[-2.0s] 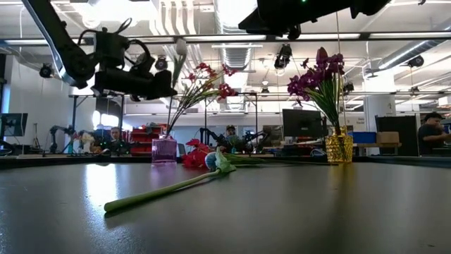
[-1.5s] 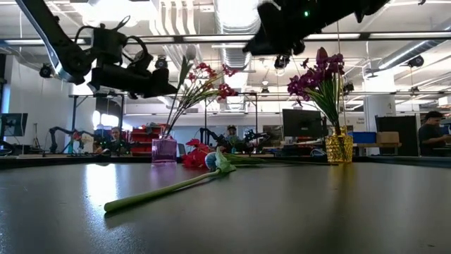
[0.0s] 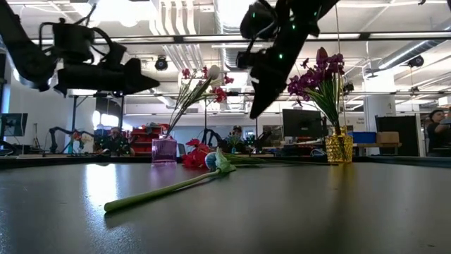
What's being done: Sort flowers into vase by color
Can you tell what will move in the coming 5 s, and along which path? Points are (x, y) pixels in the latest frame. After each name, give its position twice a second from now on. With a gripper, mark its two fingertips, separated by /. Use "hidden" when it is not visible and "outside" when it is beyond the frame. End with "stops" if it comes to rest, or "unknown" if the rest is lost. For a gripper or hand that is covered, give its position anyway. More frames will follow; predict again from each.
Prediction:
red flower bunch: (229, 159) (229, 159) (227, 152) (218, 107) (208, 35) (181, 27) (161, 44) (161, 54) (160, 58) (156, 67) (151, 76)
left gripper: (160, 83)/(155, 85) (155, 78)/(151, 79) (156, 78)/(151, 79) (157, 73)/(152, 74) (156, 63)/(151, 65) (144, 58)/(140, 60) (137, 53)/(133, 55) stops
right gripper: (251, 118)/(254, 117) (259, 157)/(260, 154) (257, 160)/(258, 158) (239, 116)/(242, 115) (206, 50)/(210, 50) (178, 42)/(183, 42) (158, 62)/(163, 62) (160, 73)/(166, 73) (159, 78)/(164, 78) (154, 82)/(167, 82) (148, 86)/(170, 87)

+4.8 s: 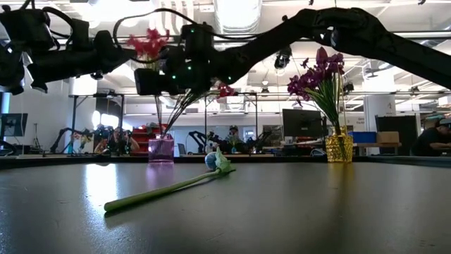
red flower bunch: (152, 76) (149, 77) (145, 78) (142, 80) (141, 80) (141, 80) (141, 80) (140, 81) (140, 81) (139, 83) (138, 85)
left gripper: (137, 53)/(133, 55) (137, 53)/(133, 55) (136, 54)/(132, 56) (135, 54)/(131, 56) (135, 56)/(131, 57) (135, 57)/(131, 59) (135, 60)/(131, 61) (139, 64)/(135, 65) (143, 68)/(139, 69) (144, 69)/(139, 70) (140, 67)/(136, 68)
right gripper: (148, 85)/(171, 85) (148, 87)/(168, 91) (152, 91)/(170, 92) (156, 95)/(173, 90) (159, 82)/(174, 80) (159, 101)/(175, 99) (163, 126)/(180, 122) (176, 118)/(192, 116) (189, 110)/(205, 111) (198, 104)/(214, 106) (200, 103)/(219, 105)

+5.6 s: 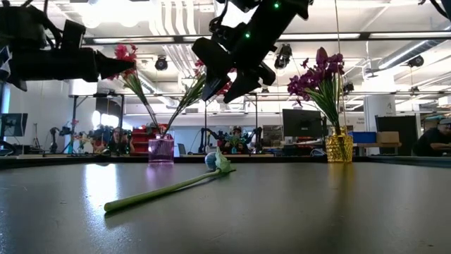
blue tulip: (182, 183) (182, 183) (182, 183) (182, 183) (182, 183) (180, 179) (180, 179) (178, 160) (172, 112) (167, 65) (173, 52)
left gripper: (135, 64)/(131, 66) (129, 59)/(124, 59) (122, 53)/(118, 52) (118, 50)/(113, 48) stops
right gripper: (203, 101)/(225, 102) (208, 104)/(228, 106) (212, 108)/(232, 110) (228, 123)/(249, 128) (206, 160)/(242, 170) (207, 161)/(214, 162) (201, 162)/(218, 160) (193, 143)/(213, 141) (180, 95)/(194, 94) (167, 48)/(174, 47) (171, 40)/(177, 40)

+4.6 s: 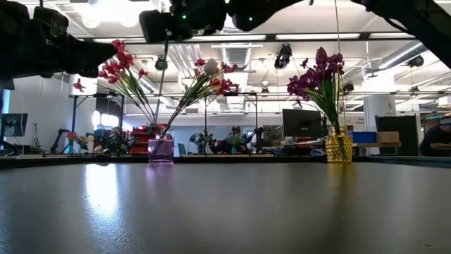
red flower bunch: (131, 91) (131, 91) (131, 91) (131, 91) (131, 91) (131, 91) (132, 91) (133, 91) (140, 93) stops
blue tulip: (166, 55) (174, 52) (169, 61) (163, 74) (164, 81) (164, 89) (164, 93) (164, 97) (168, 99) stops
right gripper: (164, 38)/(170, 38) (173, 40)/(179, 40) (168, 52)/(174, 52) (160, 63)/(166, 63) (162, 69)/(168, 69) (162, 75)/(168, 75) (162, 79)/(168, 79) (162, 85)/(167, 85) (156, 90)/(168, 88) (145, 87)/(158, 84) (139, 73)/(149, 71)

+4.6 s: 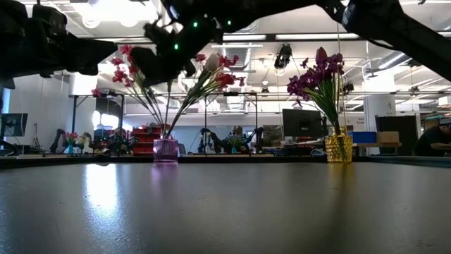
left gripper: (118, 47)/(113, 45) (118, 46)/(113, 44) (118, 45)/(113, 43) (122, 47)/(117, 45) (127, 51)/(122, 49) (130, 55)/(125, 52) (125, 56)/(121, 55) (122, 70)/(118, 70) (123, 77)/(120, 77) (124, 84)/(121, 83) (125, 90)/(122, 89)
right gripper: (143, 86)/(156, 83) (138, 70)/(147, 68) (132, 53)/(138, 53) (185, 55)/(191, 56) (254, 61)/(259, 62) (314, 67)/(319, 68) (344, 68)/(347, 68) (344, 70)/(347, 69) (343, 72)/(347, 71) (343, 74)/(346, 73) (342, 76)/(346, 75)

